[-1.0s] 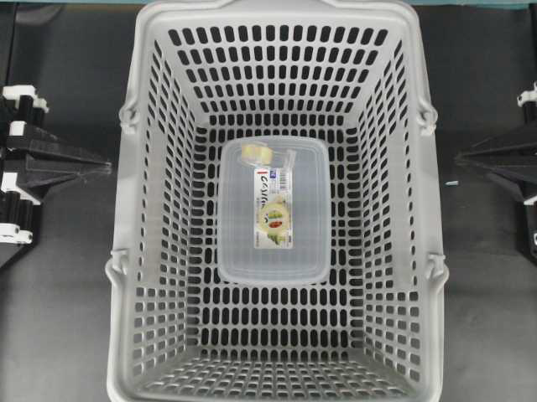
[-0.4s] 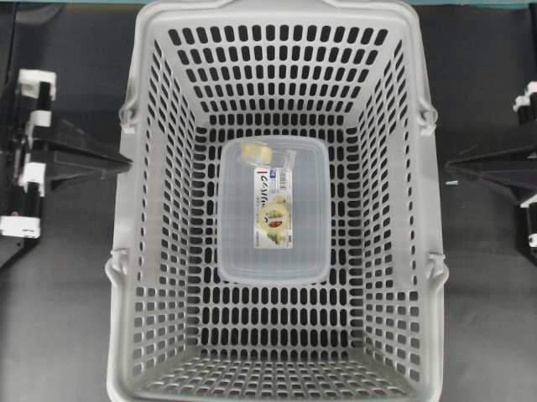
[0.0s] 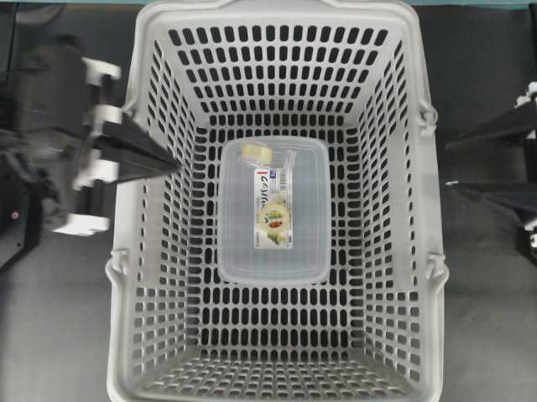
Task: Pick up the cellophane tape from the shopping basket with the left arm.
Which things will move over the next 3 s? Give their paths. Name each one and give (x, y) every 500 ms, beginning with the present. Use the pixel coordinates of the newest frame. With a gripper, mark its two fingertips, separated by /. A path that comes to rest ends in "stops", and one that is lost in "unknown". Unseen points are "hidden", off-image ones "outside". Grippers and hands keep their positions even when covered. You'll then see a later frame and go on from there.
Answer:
small yellowish cellophane tape roll: (274, 218) (274, 218) (274, 218) (274, 218) (274, 215) (274, 208) (274, 201)
left gripper: (180, 164)/(179, 170) (235, 200)/(234, 207) (273, 191)/(265, 232) (274, 190)/(268, 237) (275, 188)/(270, 236) (275, 186)/(271, 227) (276, 183)/(271, 219)

